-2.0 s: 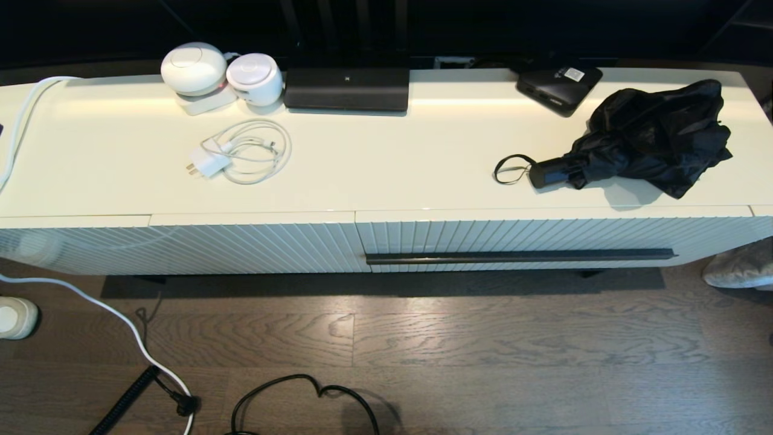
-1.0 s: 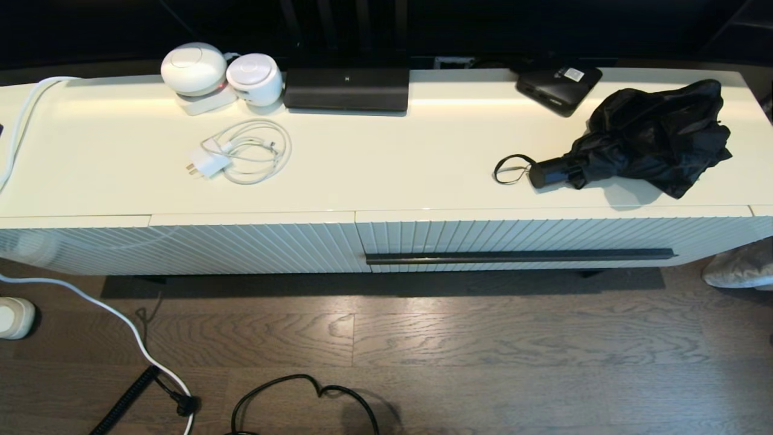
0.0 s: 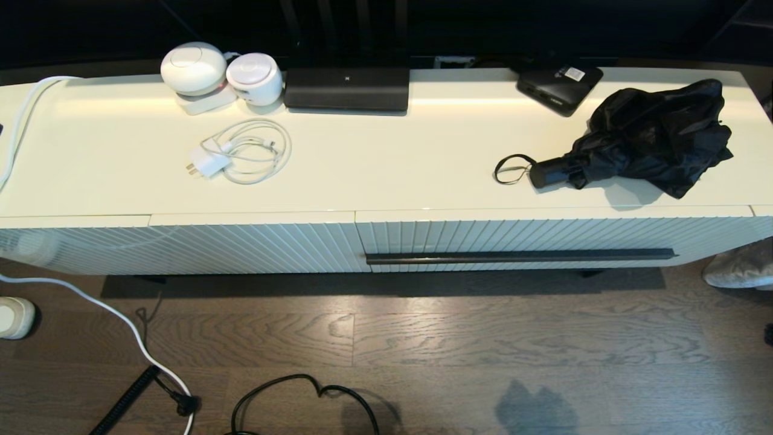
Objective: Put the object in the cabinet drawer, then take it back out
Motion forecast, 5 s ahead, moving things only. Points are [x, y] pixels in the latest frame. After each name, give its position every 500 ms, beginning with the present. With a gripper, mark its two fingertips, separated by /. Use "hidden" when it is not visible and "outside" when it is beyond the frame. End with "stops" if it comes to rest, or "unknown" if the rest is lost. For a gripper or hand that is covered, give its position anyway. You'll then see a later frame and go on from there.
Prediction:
robot's right gripper: [765, 332]/[766, 330] [703, 343]/[703, 341] [687, 322]/[688, 320] [662, 315]/[662, 313] [646, 349]/[645, 314] [633, 377]/[630, 313] [592, 357]/[592, 292] [565, 340]/[567, 278] [550, 332]/[554, 272] [538, 323]/[542, 266] [535, 315]/[540, 261]

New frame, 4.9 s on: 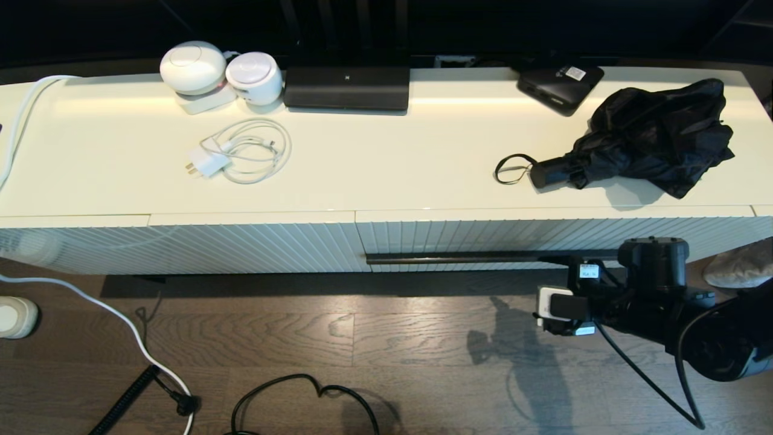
white cabinet drawer with black handle: [543, 237] [543, 237] [543, 237] [543, 237] [545, 240] [548, 247] [551, 254] stops
robot's right gripper: [535, 317]/[540, 262] [534, 306]/[539, 252] [532, 307]/[535, 254] [531, 312]/[534, 259] [536, 326]/[537, 271] [543, 346]/[543, 289] [552, 368]/[551, 307] [562, 379]/[562, 315] [589, 351]/[592, 312] [696, 319]/[696, 317] [685, 280]/[686, 278]

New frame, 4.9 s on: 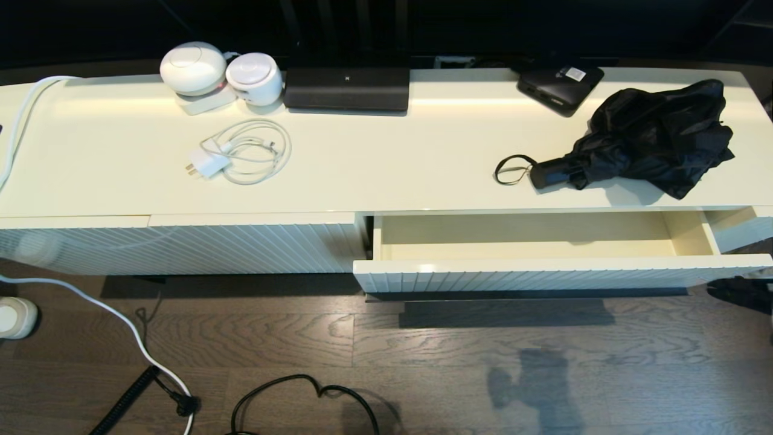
white cabinet drawer with black handle: [551, 254] [551, 254] [551, 254] [551, 254] [551, 254] [551, 255] [552, 267] [553, 279] [554, 290] [556, 297] [557, 300]
robot's right gripper: [707, 295]/[707, 293] [618, 251]/[618, 249] [584, 242]/[584, 240] [569, 237]/[569, 236] [565, 233]/[565, 232] [566, 255]/[566, 253] [573, 287]/[573, 285] [583, 317]/[583, 315] [594, 351]/[594, 349] [603, 365]/[602, 363] [608, 370]/[608, 369]

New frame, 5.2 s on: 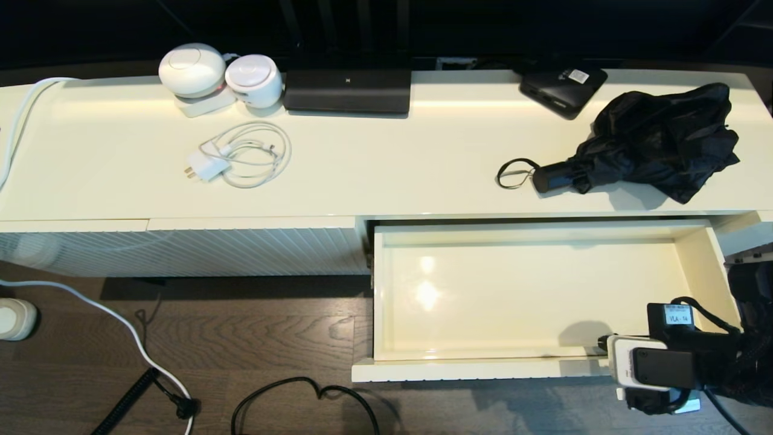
robot's right gripper: [609, 366]/[609, 364] [637, 315]/[637, 313] [666, 256]/[667, 255] [679, 170]/[681, 170] [667, 179]/[669, 180] [670, 152]/[680, 164] [646, 141]/[682, 194] [622, 149]/[663, 208] [605, 136]/[640, 197] [596, 136]/[627, 194] [599, 155]/[615, 185]

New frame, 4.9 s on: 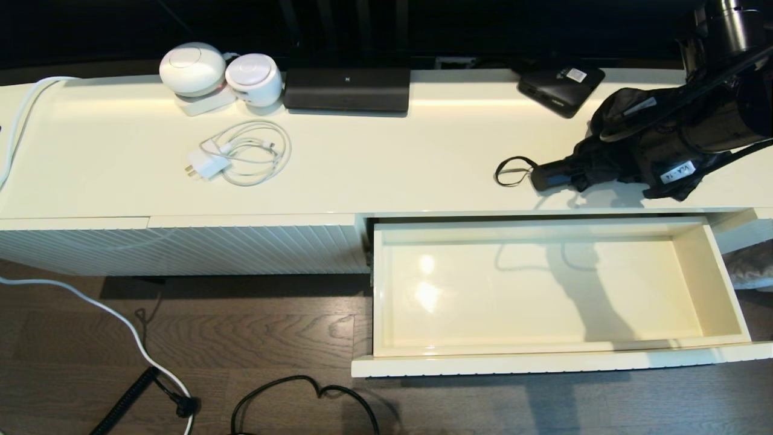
black folding umbrella: [643, 143] [652, 153] [670, 176] [682, 210] [684, 252] [660, 260] [640, 255] [628, 254] [609, 269] stops
robot's right gripper: [598, 152]/[616, 185] [608, 163]/[626, 191] [635, 180]/[656, 212] [648, 217]/[676, 251] [658, 258]/[689, 293] [632, 271]/[661, 303] [612, 259]/[636, 289] [601, 257]/[624, 284] [591, 250]/[624, 290] [610, 234]/[656, 289] [682, 219]/[754, 288]

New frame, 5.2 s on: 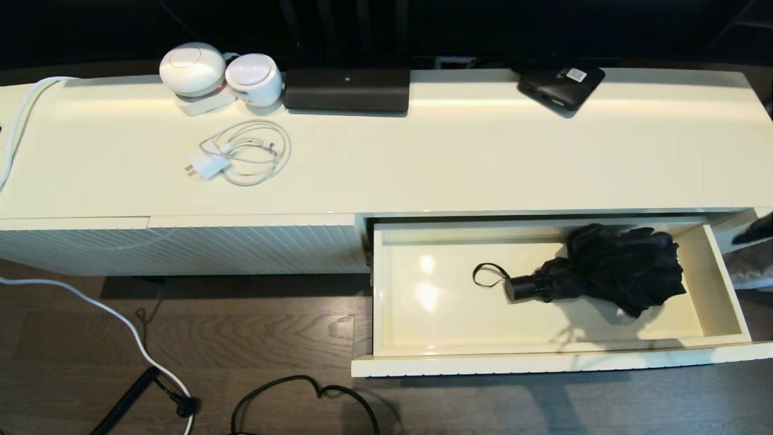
black folding umbrella: [606, 271] [606, 271] [606, 271] [606, 271] [606, 271] [606, 271] [606, 271] [602, 258] [598, 245] [594, 234] [592, 230]
white cabinet drawer with black handle: [556, 297] [556, 297] [556, 297] [556, 297] [556, 297] [556, 297] [556, 297] [554, 286] [553, 275] [552, 268] [551, 265]
robot's right gripper: [730, 245]/outside outside outside outside outside [629, 420]/[630, 420] [619, 386]/[621, 386] [606, 359]/[607, 359] [602, 333]/[603, 333] [605, 322]/[607, 322] [602, 305]/[603, 305]

